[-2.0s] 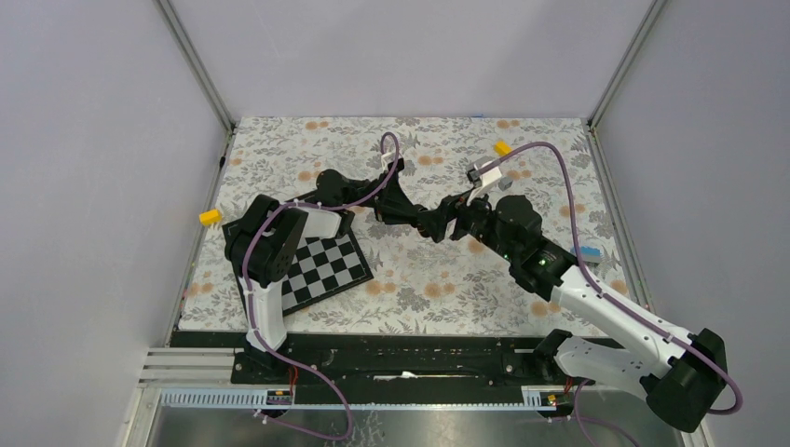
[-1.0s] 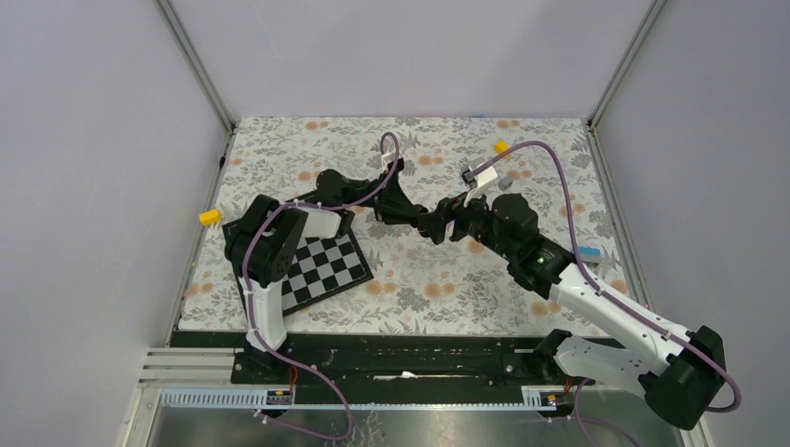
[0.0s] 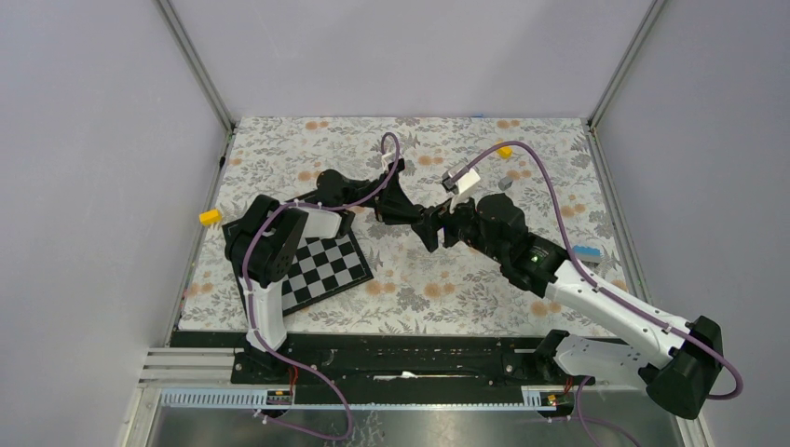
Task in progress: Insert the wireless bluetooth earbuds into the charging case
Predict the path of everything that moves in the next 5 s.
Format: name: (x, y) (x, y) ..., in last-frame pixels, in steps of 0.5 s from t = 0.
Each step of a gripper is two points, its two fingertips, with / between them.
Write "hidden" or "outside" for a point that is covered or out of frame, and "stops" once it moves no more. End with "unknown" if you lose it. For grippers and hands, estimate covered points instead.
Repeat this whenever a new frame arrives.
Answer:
black earbud charging case: (426, 226) (426, 225) (426, 225) (426, 226) (418, 234) (418, 241) (417, 246) stops
robot's left gripper: (421, 218)/(421, 213) (421, 217)/(421, 212) (421, 217)/(421, 212) (420, 217)/(420, 212) (412, 236)/(415, 234) (411, 249)/(415, 248) stops
robot's right gripper: (412, 224)/(435, 208) (421, 216)/(438, 205) (421, 216)/(442, 203) (475, 196)/(511, 196) (520, 244)/(542, 257) (527, 250)/(541, 257) (529, 245)/(538, 249) (517, 244)/(524, 247) (496, 246)/(508, 251) (505, 237)/(526, 243) (498, 240)/(519, 246)

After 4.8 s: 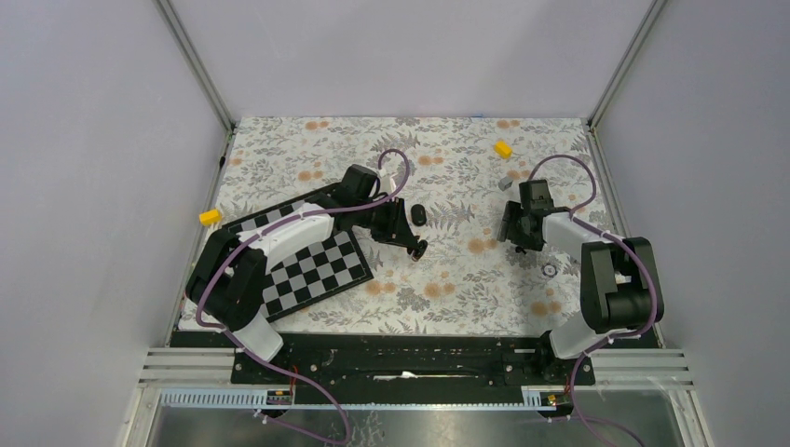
black earbud charging case: (418, 249) (420, 251) (421, 252) (421, 253) (421, 253) (421, 253) (421, 253) (421, 255) (423, 258) (435, 256) (442, 255)
small black earbud: (520, 249) (510, 257) (507, 258) (505, 258) (506, 258) (506, 258) (506, 258) hidden hidden hidden hidden
robot's left gripper: (413, 245)/(417, 245) (415, 247)/(419, 247) (415, 248)/(419, 248) (416, 249)/(420, 249) (416, 249)/(420, 249) (416, 249)/(420, 249) (416, 249)/(420, 249) (416, 249)/(420, 249) (417, 253)/(421, 253) (430, 255)/(433, 253) (440, 249)/(442, 245)
robot's right gripper: (502, 240)/(523, 245) (499, 249)/(514, 253) (495, 255)/(508, 258) (502, 253)/(511, 254) (502, 252)/(512, 254) (502, 251)/(513, 255) (504, 255)/(510, 257) (503, 255)/(509, 256) (497, 233)/(502, 234) (468, 218)/(472, 217) (458, 222)/(463, 221)

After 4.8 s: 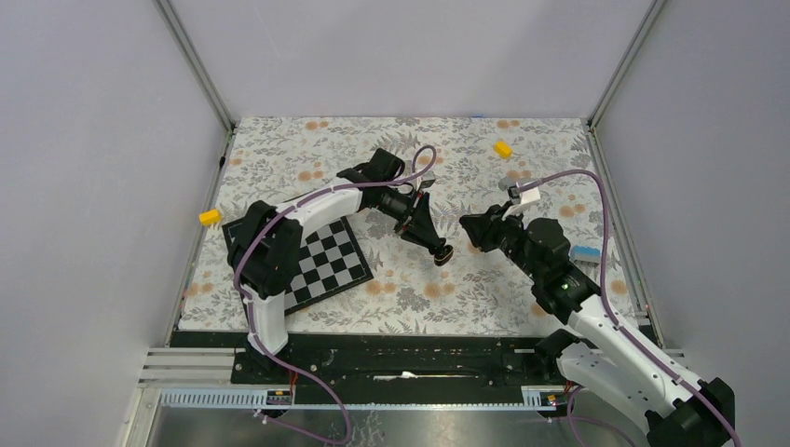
black earbud charging case: (442, 254) (443, 256) (444, 257) (446, 258) (446, 258) (445, 258) (442, 257) (440, 257) (440, 259) (432, 261) (424, 263)
robot's left gripper: (438, 247)/(441, 245) (441, 248)/(443, 244) (441, 249)/(444, 245) (441, 249)/(443, 245) (441, 249)/(443, 246) (439, 247)/(441, 244) (437, 246)/(440, 242) (437, 246)/(439, 242) (435, 248)/(437, 245) (432, 251)/(435, 249) (422, 254)/(426, 253)
robot's right gripper: (461, 218)/(466, 216) (452, 228)/(457, 226) (447, 234)/(451, 232) (447, 238)/(451, 236) (447, 239)/(451, 236) (446, 241)/(450, 239) (444, 243)/(449, 240) (441, 246)/(449, 240) (438, 244)/(455, 234) (447, 234)/(469, 227) (453, 243)/(472, 241)

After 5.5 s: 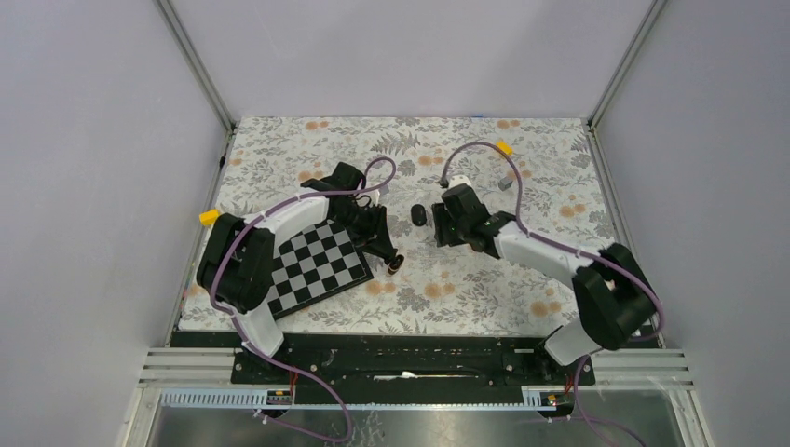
black earbud charging case: (395, 263) (394, 263) (395, 263) (398, 263) (409, 256) (416, 250) stops
robot's left gripper: (391, 257)/(395, 256) (389, 256)/(393, 255) (389, 255)/(393, 254) (392, 256)/(396, 255) (407, 247)/(411, 245) (413, 240)/(416, 238) stops
robot's right gripper: (437, 236)/(452, 233) (432, 237)/(443, 233) (436, 235)/(442, 233) (442, 230)/(447, 229) (431, 222)/(436, 220) (414, 227)/(418, 225) stops

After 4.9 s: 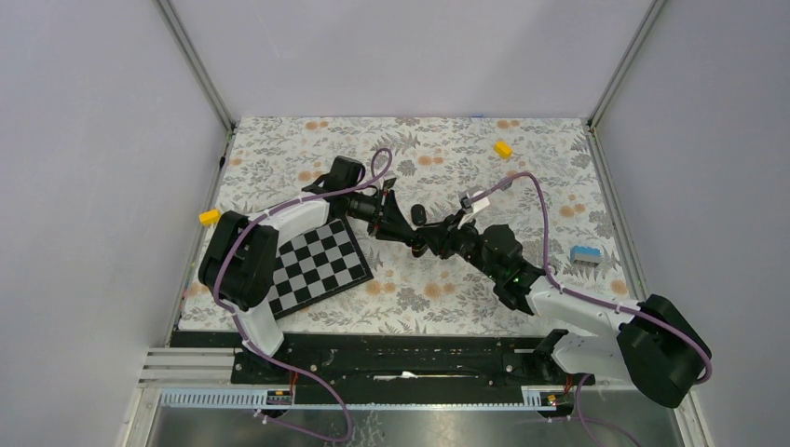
robot's right gripper: (418, 228)/(422, 226) (420, 232)/(424, 229) (422, 233)/(425, 230) (416, 239)/(419, 237) (413, 237)/(416, 235) (410, 238)/(414, 235) (412, 242)/(416, 240) (412, 243)/(416, 241) stops

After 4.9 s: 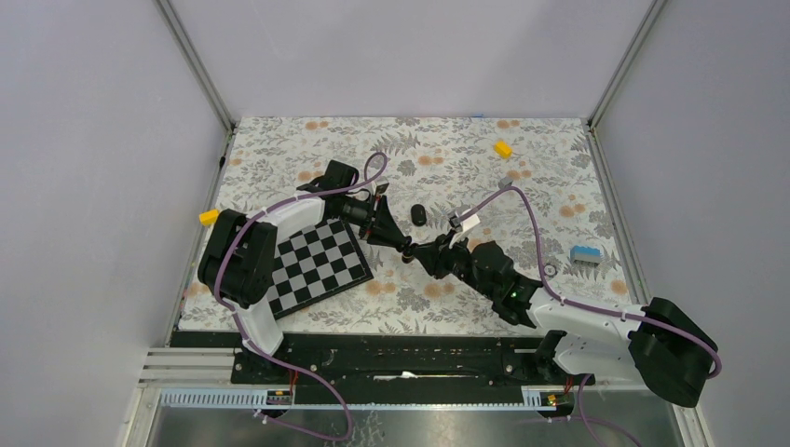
robot's right gripper: (413, 249)/(417, 247) (410, 248)/(416, 245) (408, 244)/(418, 239) (408, 242)/(424, 235) (416, 239)/(431, 237) (408, 245)/(423, 248) stops

